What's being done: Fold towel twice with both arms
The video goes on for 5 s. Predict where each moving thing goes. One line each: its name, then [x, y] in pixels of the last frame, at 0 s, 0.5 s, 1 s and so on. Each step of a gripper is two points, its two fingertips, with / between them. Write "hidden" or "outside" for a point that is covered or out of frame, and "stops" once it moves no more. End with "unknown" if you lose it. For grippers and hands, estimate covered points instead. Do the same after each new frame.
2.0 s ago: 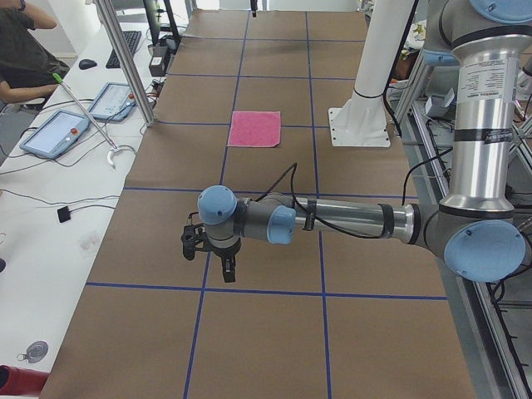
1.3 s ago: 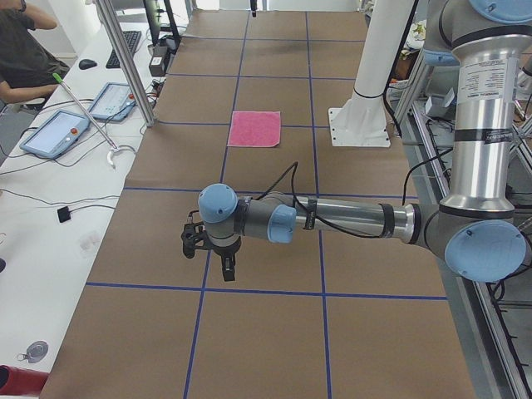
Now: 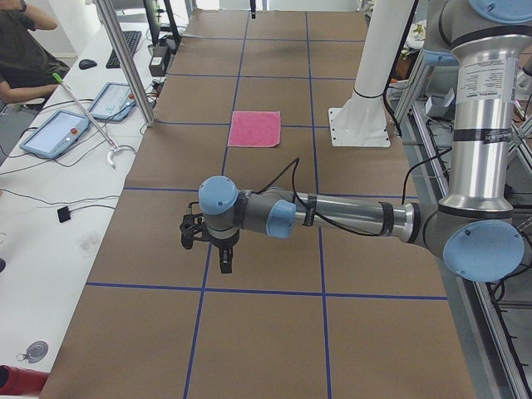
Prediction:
robot's left gripper: [227, 268]/[228, 239] [226, 264]/[226, 236] [226, 255]/[225, 228] [229, 250]/[228, 224] stops
robot's right gripper: [254, 20]/[254, 14] [258, 32]/[258, 27] [259, 53]/[263, 47] [266, 75]/[272, 70] [275, 94]/[284, 90] [274, 105]/[285, 102] [274, 108]/[284, 105] [274, 110]/[284, 106] [274, 112]/[283, 109] stops

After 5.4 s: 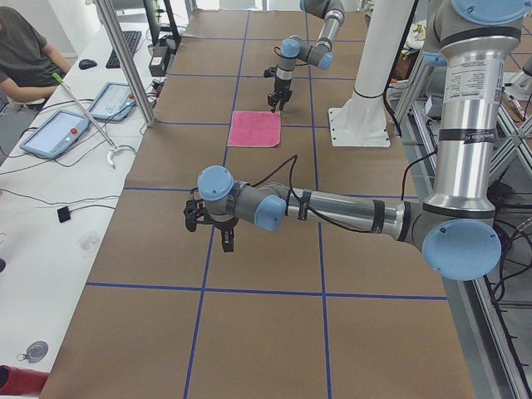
robot's left gripper: [230, 246]/[230, 220] [230, 246]/[229, 220] [230, 246]/[229, 220] [228, 242]/[227, 216] [224, 210]/[220, 187] [232, 168]/[226, 149] [258, 143]/[249, 127] [274, 138]/[264, 122] [282, 139]/[273, 124] [285, 140]/[277, 128] [286, 141]/[280, 131]
robot's right gripper: [273, 113]/[280, 111] [273, 113]/[279, 112] [276, 113]/[277, 113] [275, 111]/[275, 111] [276, 106]/[276, 106] [277, 102]/[278, 102] [279, 100]/[279, 100] [281, 101]/[281, 101] stops

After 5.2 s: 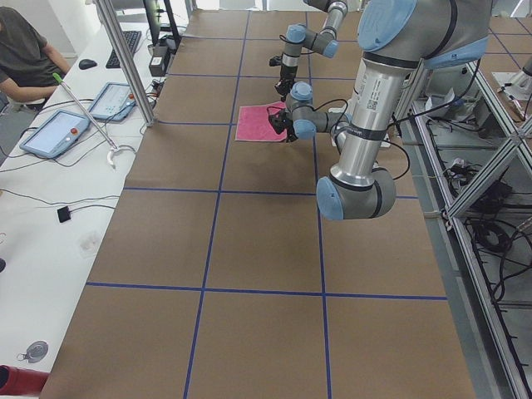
robot's left gripper: [287, 141]/[281, 132] [288, 141]/[283, 134] [288, 140]/[284, 135] [287, 139]/[285, 136] [286, 137]/[286, 136] [286, 134]/[286, 134] [287, 128]/[287, 128] [283, 124]/[283, 123] [268, 123]/[268, 122] [256, 125]/[256, 125] [248, 126]/[248, 126]
robot's right gripper: [282, 102]/[283, 102] [282, 102]/[283, 102] [282, 102]/[282, 102] [282, 102]/[282, 102] [282, 101]/[282, 101] [282, 101]/[282, 101] [284, 98]/[284, 98] [276, 93]/[276, 93] [265, 93]/[265, 93] [256, 95]/[256, 95] [252, 98]/[252, 98]

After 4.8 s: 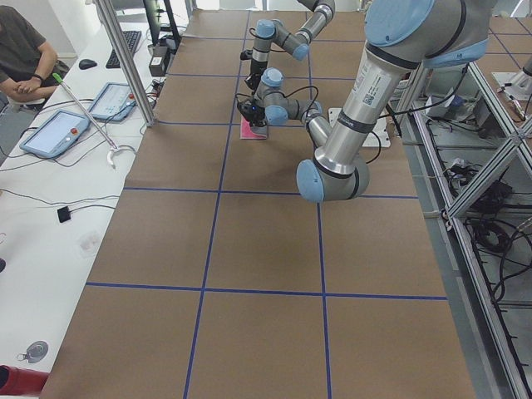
robot's left gripper: [250, 126]/[250, 126] [245, 127]/[245, 126] [242, 129]/[242, 129] [242, 129]/[242, 129] [242, 133]/[237, 126] [242, 130]/[232, 114] stops
robot's right gripper: [253, 97]/[253, 97] [251, 99]/[252, 99] [250, 100]/[250, 100] [246, 102]/[248, 102] [238, 102]/[249, 99] [241, 96]/[256, 93] [255, 100]/[269, 97] [260, 105]/[272, 104] [258, 106]/[268, 105] [259, 106]/[266, 105] [263, 106]/[263, 106]

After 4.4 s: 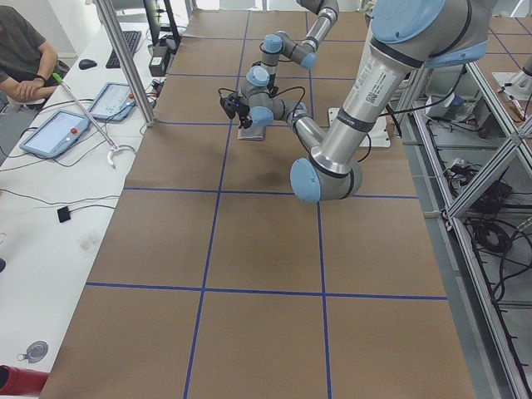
pink and grey towel: [252, 122] [252, 123] [253, 124] [258, 125] [265, 126] [269, 127] [272, 128] stops
robot's left gripper: [240, 127]/[229, 111] [239, 127]/[229, 111] [239, 126]/[229, 110] [241, 122]/[231, 105] [242, 121]/[232, 105] [243, 121]/[232, 105] [244, 121]/[234, 105] [256, 126]/[245, 110] [285, 130]/[274, 115] [304, 133]/[295, 121] [306, 131]/[298, 120]
robot's right gripper: [258, 106]/[267, 105] [262, 106]/[263, 106] [263, 106]/[264, 106] [275, 109]/[276, 108] [288, 113]/[288, 113] [294, 116]/[294, 116] [291, 117]/[298, 115] [275, 107]/[290, 105] [257, 94]/[271, 92] [253, 92]/[267, 89] [253, 92]/[267, 89]

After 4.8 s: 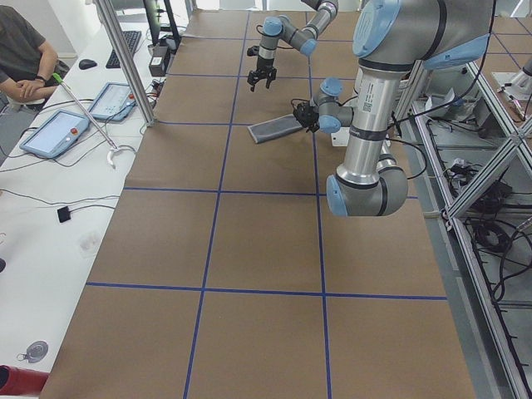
robot's left gripper: [306, 131]/[298, 120] [306, 131]/[298, 120] [305, 131]/[298, 122] [304, 131]/[298, 123] [301, 127]/[300, 126] [300, 123]/[300, 123] [300, 124]/[300, 123] [302, 131]/[301, 130] [297, 134]/[297, 133] [294, 131]/[294, 131] [287, 124]/[287, 124]

